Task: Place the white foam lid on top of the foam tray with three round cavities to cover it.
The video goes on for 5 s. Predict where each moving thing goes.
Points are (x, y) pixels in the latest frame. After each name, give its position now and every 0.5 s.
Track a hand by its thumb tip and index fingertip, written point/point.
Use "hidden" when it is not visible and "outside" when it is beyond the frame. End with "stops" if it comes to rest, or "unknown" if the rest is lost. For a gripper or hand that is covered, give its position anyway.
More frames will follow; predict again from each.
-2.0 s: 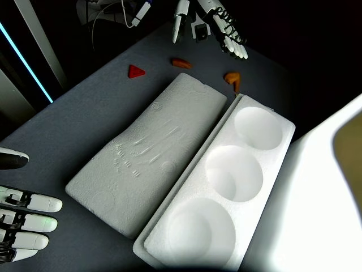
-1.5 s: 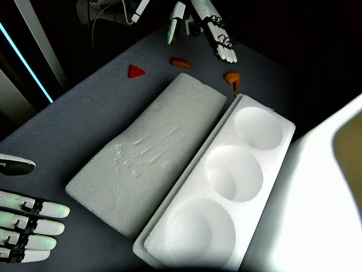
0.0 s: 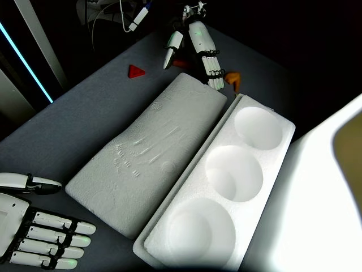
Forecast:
white foam lid: (150, 152) (150, 154) (152, 155) (143, 148) (131, 140) (158, 150) (186, 161) (217, 168) (237, 175) (238, 178) (235, 179)
left robot hand: (61, 186)/(95, 229) (72, 182)/(104, 230) (77, 183)/(108, 232) (60, 172)/(91, 226) (37, 159)/(69, 217) (50, 173)/(85, 245) (63, 188)/(102, 271) (104, 202)/(131, 271) (132, 212)/(152, 271) (137, 213)/(157, 271) (135, 215)/(154, 271)
right robot hand: (165, 69)/(212, 89) (164, 72)/(212, 92) (166, 73)/(214, 92) (164, 60)/(213, 77) (160, 44)/(210, 57) (181, 47)/(236, 49) (202, 51)/(262, 41) (223, 64)/(286, 51) (236, 74)/(299, 63) (236, 79)/(297, 72) (232, 79)/(294, 74)

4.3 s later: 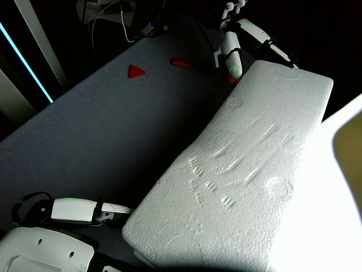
white foam lid: (238, 178) (238, 178) (231, 180) (230, 182) (232, 185) (232, 186) (232, 186) (232, 185) (228, 180) stops
left robot hand: (137, 214)/(157, 271) (137, 212)/(158, 271) (132, 218)/(149, 271) (131, 221)/(148, 271) (133, 219)/(153, 271) (133, 218)/(153, 271) (122, 221)/(143, 271) (100, 228)/(125, 268) (84, 202)/(123, 248) (64, 183)/(105, 224) (55, 161)/(98, 199)
right robot hand: (237, 78)/(298, 71) (234, 79)/(296, 73) (229, 79)/(292, 76) (226, 81)/(289, 78) (227, 85)/(288, 82) (225, 88)/(285, 85) (219, 92)/(276, 91) (212, 85)/(265, 87) (202, 68)/(253, 76) (180, 61)/(231, 76) (161, 58)/(210, 78)

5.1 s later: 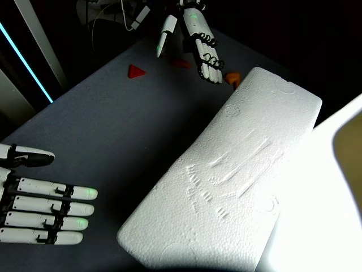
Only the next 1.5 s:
left robot hand: (54, 157)/(97, 194) (57, 154)/(102, 182) (57, 147)/(102, 171) (56, 131)/(104, 156)
right robot hand: (158, 57)/(206, 78) (142, 57)/(188, 85) (134, 58)/(176, 88) (132, 62)/(173, 91)

